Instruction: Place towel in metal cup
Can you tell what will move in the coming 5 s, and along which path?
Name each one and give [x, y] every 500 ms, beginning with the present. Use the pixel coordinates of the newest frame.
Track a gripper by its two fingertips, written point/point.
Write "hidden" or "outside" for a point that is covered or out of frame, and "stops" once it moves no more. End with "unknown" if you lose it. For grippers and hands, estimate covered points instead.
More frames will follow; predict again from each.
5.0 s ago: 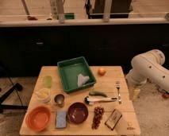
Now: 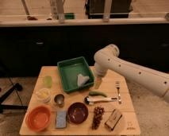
robot's right gripper: [96, 88]/[94, 71] [92, 87]/[91, 70] [89, 85]/[88, 70] [87, 84]/[87, 69] [86, 84]/[85, 69] [84, 84]/[84, 70] [83, 84]/[83, 71] stops

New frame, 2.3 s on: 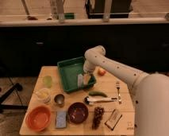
green plastic tray: [76, 74] [76, 74] [76, 74] [76, 74] [75, 74] [75, 73] [74, 73] stops
small white towel: [83, 80] [83, 80] [83, 80] [82, 80] [82, 79] [81, 79] [81, 78] stops
robot's right gripper: [85, 84]/[84, 69] [83, 84]/[83, 70] [83, 84]/[83, 71] [83, 84]/[83, 72] [83, 84]/[83, 71] [83, 84]/[83, 71] [83, 84]/[83, 71] [80, 88]/[79, 75] [76, 88]/[76, 75] [79, 86]/[76, 72] [84, 83]/[78, 70]

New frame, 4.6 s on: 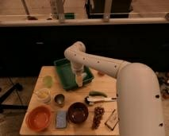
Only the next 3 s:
robot's right gripper: [80, 86]/[77, 72] [84, 83]/[79, 70] [86, 80]/[79, 68] [87, 79]/[78, 68] [86, 78]/[77, 68] [86, 76]/[76, 66] [85, 77]/[76, 66]

